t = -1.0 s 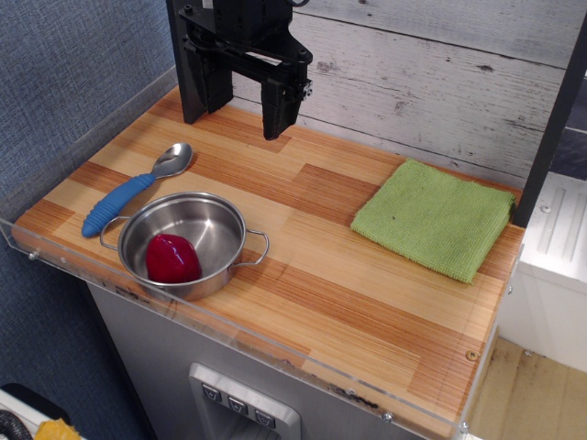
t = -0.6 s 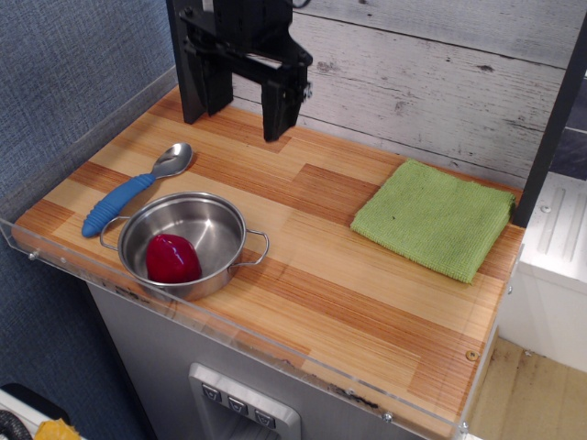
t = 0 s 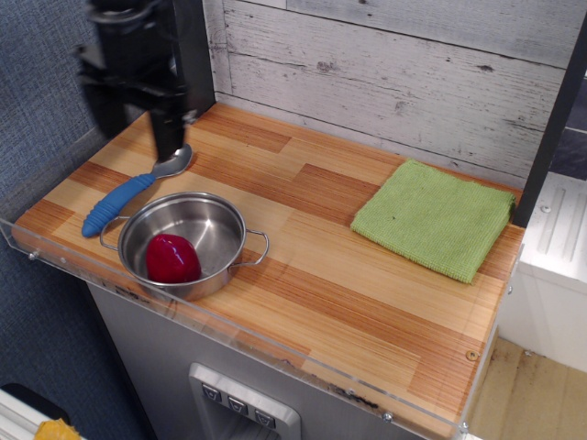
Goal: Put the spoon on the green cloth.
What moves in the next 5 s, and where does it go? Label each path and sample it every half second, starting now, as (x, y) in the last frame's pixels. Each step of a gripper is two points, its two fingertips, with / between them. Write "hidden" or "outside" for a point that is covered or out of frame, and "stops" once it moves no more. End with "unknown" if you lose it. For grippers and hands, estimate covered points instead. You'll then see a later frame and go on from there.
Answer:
spoon with blue handle: (136, 187) (136, 187) (136, 187) (136, 187) (173, 152) (219, 108) (279, 103) (358, 157) (437, 211) stops
black robot gripper: (112, 137)/(165, 161) (98, 164)/(147, 185) (105, 189)/(142, 206) (114, 200)/(139, 212) (153, 164)/(178, 175) (201, 119)/(228, 130) (260, 113)/(289, 125) (335, 167)/(366, 180) (411, 220)/(443, 236) (390, 189)/(438, 207) (351, 136)/(425, 158)

